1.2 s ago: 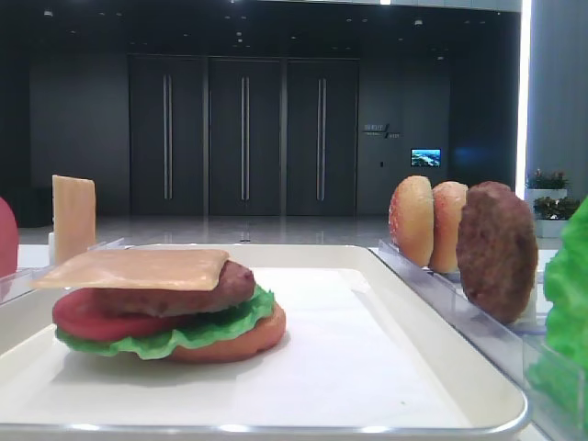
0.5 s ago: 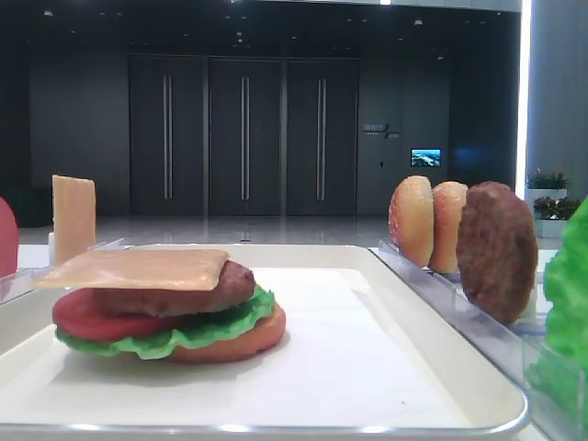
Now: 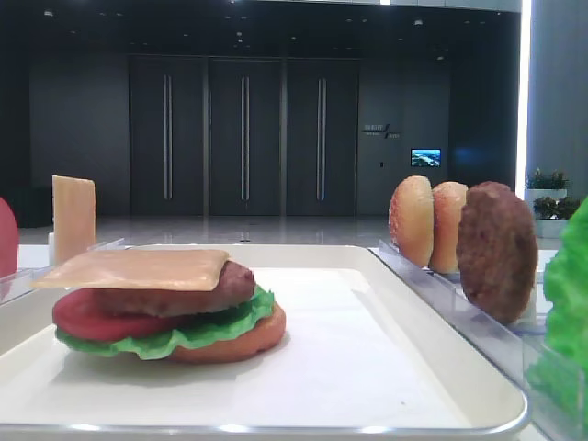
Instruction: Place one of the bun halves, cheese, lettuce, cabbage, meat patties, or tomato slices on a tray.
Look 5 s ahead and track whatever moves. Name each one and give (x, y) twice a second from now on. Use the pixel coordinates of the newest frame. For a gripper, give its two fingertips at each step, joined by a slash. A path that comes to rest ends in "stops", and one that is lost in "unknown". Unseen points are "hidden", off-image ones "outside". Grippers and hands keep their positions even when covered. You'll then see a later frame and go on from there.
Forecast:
sesame bun half: (412, 221) (412, 221) (412, 221) (412, 221) (412, 221) (412, 221) (411, 221) (411, 221) (395, 201) (357, 153) (249, 134)
robot's right gripper: outside outside outside (539, 132)/(577, 133) (376, 126)/(412, 129) (379, 168)/(415, 170) (381, 200)/(423, 198) (391, 215)/(414, 213) (389, 161)/(412, 161) (344, 127)/(370, 131) (233, 127)/(273, 135)

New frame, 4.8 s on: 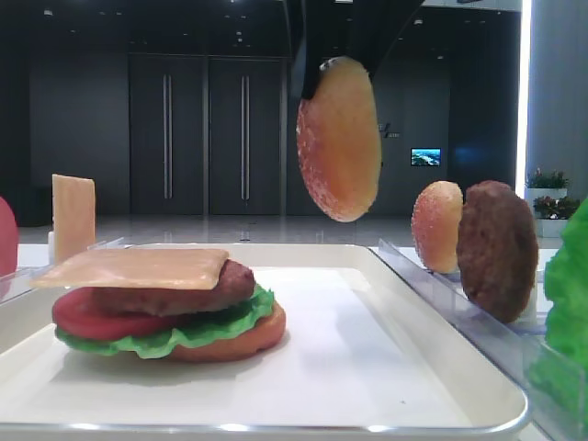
sesame bun half: (339, 140) (132, 113) (46, 84) (107, 175) (106, 203) (117, 198) (143, 223) (159, 241) stops
robot's right gripper: (294, 114)/(330, 120) (68, 38)/(110, 66) (80, 63)/(111, 98) (95, 150)/(125, 180) (92, 160)/(122, 189) (115, 150)/(142, 180) (193, 149)/(239, 198) (365, 121)/(413, 130) outside outside outside

